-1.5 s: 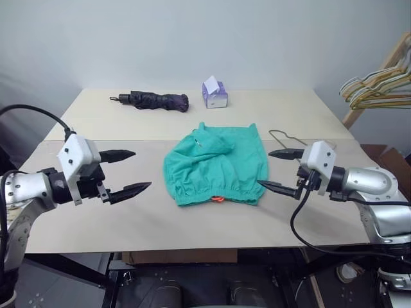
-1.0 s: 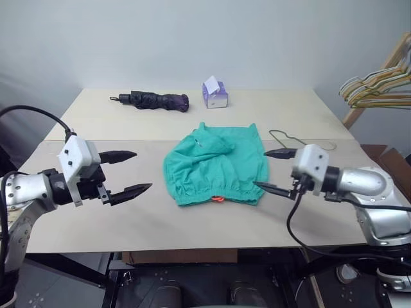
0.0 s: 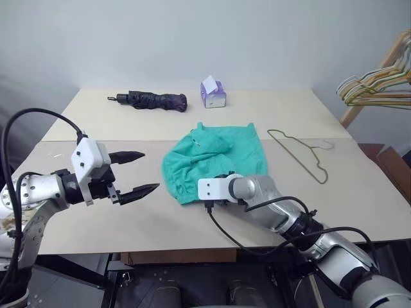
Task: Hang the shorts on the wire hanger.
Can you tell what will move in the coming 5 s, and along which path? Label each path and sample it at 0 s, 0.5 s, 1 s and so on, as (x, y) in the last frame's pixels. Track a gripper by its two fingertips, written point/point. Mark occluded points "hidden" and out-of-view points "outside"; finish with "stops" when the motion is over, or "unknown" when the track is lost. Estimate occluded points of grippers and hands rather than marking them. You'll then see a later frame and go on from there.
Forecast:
turquoise shorts: (215, 164) (223, 165) (230, 166) (234, 166) (235, 167) (236, 166) (236, 166) (233, 165) (225, 164) (219, 163) (229, 164)
olive green wire hanger: (302, 151) (297, 150) (293, 148) (288, 147) (290, 148) (291, 148) (289, 148) (279, 145) (269, 143) (265, 142) (278, 145)
left gripper: (146, 154)/(160, 184) (151, 153)/(164, 183) (156, 152)/(167, 182) (157, 150)/(168, 180) (156, 152)/(167, 182) (156, 159)/(164, 186) (175, 160)/(177, 184) (188, 163)/(188, 176) (184, 165)/(183, 169) (164, 165)/(163, 171) (172, 172)/(169, 192)
right gripper: (218, 189)/(216, 194) (237, 184)/(239, 195) (257, 179)/(262, 196) (262, 177)/(262, 204) (257, 192)/(252, 209) (261, 202)/(260, 205) (264, 199)/(265, 203) (266, 198)/(267, 202) (266, 193)/(266, 198) (261, 186)/(262, 191) (257, 183)/(258, 187)

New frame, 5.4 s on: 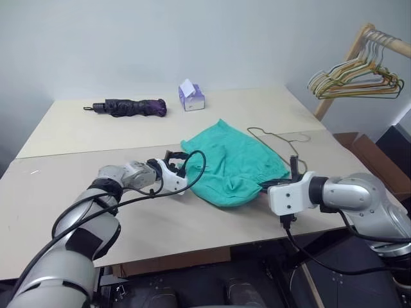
turquoise shorts: (232, 164) (223, 163) (213, 162) (204, 163) (195, 182) (198, 150) (194, 52) (194, 106) (181, 154) (173, 179) (175, 196)
olive green wire hanger: (281, 146) (272, 144) (264, 143) (260, 142) (277, 146) (276, 145) (285, 144) (284, 143) (275, 144) (270, 145) (270, 145)
left gripper: (191, 157)/(189, 181) (176, 163)/(174, 179) (160, 169)/(159, 178) (139, 182)/(139, 184) (134, 231)/(132, 234) (144, 132)/(144, 135) outside (150, 126)/(150, 130) (137, 183)/(136, 187) (130, 228)/(128, 234) (130, 253)/(128, 264)
right gripper: (258, 185)/(259, 189) (255, 183)/(256, 188) (251, 182)/(252, 186) (245, 183)/(246, 187) (245, 198)/(247, 203) (249, 135)/(250, 139) outside (246, 125)/(246, 128) (234, 158)/(235, 161) (233, 184)/(234, 189) (243, 200)/(243, 206)

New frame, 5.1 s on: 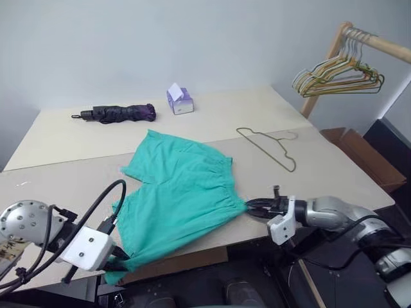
turquoise shorts: (175, 199) (175, 206) (175, 205) (176, 204) (178, 199) (181, 193) (183, 195) (180, 198) (177, 201) stops
olive green wire hanger: (270, 145) (270, 146) (272, 145) (273, 143) (278, 139) (288, 132) (295, 147) (292, 184) (285, 185) (283, 185) (260, 153)
left gripper: (130, 258)/(128, 269) (136, 218)/(120, 259) (175, 151)/(179, 185) (176, 152)/(183, 185) (175, 153)/(186, 185) (177, 153)/(188, 183) (178, 148)/(189, 178) (180, 142)/(191, 173) (184, 140)/(195, 171) (185, 143)/(195, 173) (168, 133)/(181, 161)
right gripper: (245, 203)/(245, 210) (258, 191)/(260, 216) (292, 156)/(281, 165) (292, 154)/(285, 164) (294, 154)/(291, 161) (302, 150)/(299, 155) (308, 177)/(306, 180) (297, 214)/(293, 218) (314, 190)/(295, 206) (297, 199)/(288, 207) (283, 166)/(282, 169)

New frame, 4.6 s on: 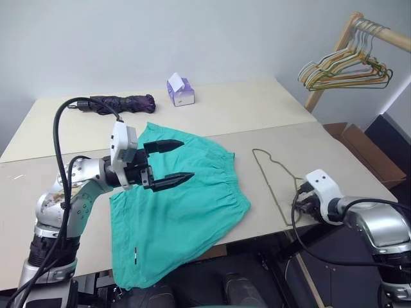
olive green wire hanger: (283, 185) (254, 145) (222, 120) (212, 119) (203, 119) (202, 116) (207, 128) (211, 135) (215, 142) (256, 165) (295, 189)
left gripper: (185, 143)/(195, 173) (164, 130)/(177, 158) (144, 118)/(159, 143) (158, 137)/(167, 152) (172, 156)/(175, 161) (169, 153)/(171, 157) (169, 157)/(170, 160) (170, 160)/(172, 164) (172, 162)/(173, 167) (173, 149)/(177, 170) (174, 140)/(179, 172)
right gripper: (296, 203)/(293, 205) (280, 157)/(279, 160) (256, 123)/(256, 126) (249, 118)/(249, 121) (241, 113)/(242, 116) (248, 122)/(247, 139) (253, 131)/(250, 155) (250, 147)/(248, 161) (247, 164)/(245, 167) (272, 197)/(271, 199) (294, 226)/(293, 228)

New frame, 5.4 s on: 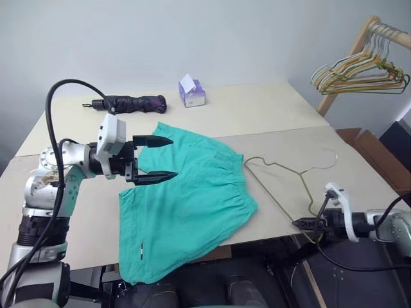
turquoise shorts: (182, 201) (183, 201) (184, 200) (185, 197) (186, 193) (185, 189) (173, 202) (166, 208) (164, 206) stops
olive green wire hanger: (297, 188) (284, 180) (270, 171) (264, 161) (258, 149) (245, 133) (215, 135) (207, 136) (209, 129) (210, 123) (213, 121)
left gripper: (174, 142)/(179, 173) (172, 142)/(177, 174) (171, 142)/(175, 175) (169, 136)/(174, 168) (167, 128)/(174, 161) (161, 106)/(175, 137) (180, 119)/(175, 150) (176, 147)/(177, 153) (173, 145)/(174, 151) stops
right gripper: (292, 222)/(292, 224) (284, 214)/(283, 216) (276, 206)/(275, 209) (274, 193)/(272, 196) (274, 180)/(272, 183) (268, 163)/(267, 166) (249, 159)/(247, 162) (247, 162)/(245, 164) (246, 173)/(238, 180) (245, 184)/(231, 196) (202, 194)/(200, 197)

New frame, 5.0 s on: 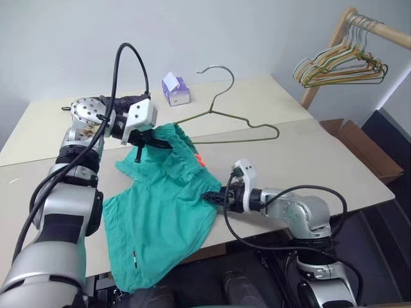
turquoise shorts: (162, 204) (164, 207) (187, 199) (186, 199) (189, 200) (194, 189) (218, 182) (220, 179) (223, 179) (240, 174) (289, 166)
olive green wire hanger: (213, 121) (205, 130) (199, 148) (195, 148) (192, 157) (194, 141) (219, 133) (218, 128) (229, 123) (278, 119) (352, 116)
left gripper: (171, 142)/(173, 148) (166, 148)/(168, 153) (162, 158)/(163, 164) (157, 158)/(158, 164) (153, 162)/(153, 167) (159, 156)/(160, 161) (182, 146)/(184, 152) (183, 143)/(184, 149) (178, 125)/(185, 143) (175, 83)/(187, 111) (196, 73)/(210, 91)
right gripper: (202, 194)/(200, 197) (227, 185)/(226, 188) (247, 167)/(247, 169) (245, 166)/(245, 169) (249, 167)/(247, 169) (275, 146)/(261, 158) (262, 126)/(256, 148) (257, 142)/(255, 148) (262, 156)/(260, 160) (284, 165)/(282, 169) (333, 161)/(331, 165)

